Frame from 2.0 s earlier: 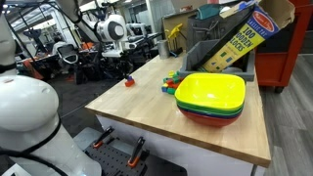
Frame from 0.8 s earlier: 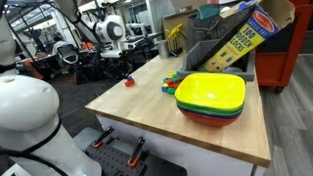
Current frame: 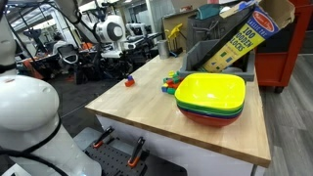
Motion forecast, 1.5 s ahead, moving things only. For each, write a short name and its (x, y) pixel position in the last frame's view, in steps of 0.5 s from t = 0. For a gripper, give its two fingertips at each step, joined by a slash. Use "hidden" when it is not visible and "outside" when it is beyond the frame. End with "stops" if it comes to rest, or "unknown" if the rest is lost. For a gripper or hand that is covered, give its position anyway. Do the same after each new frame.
gripper: (127, 78)/(127, 78) (125, 77)/(124, 77) (121, 71)/(121, 71) (133, 53)/(129, 54)

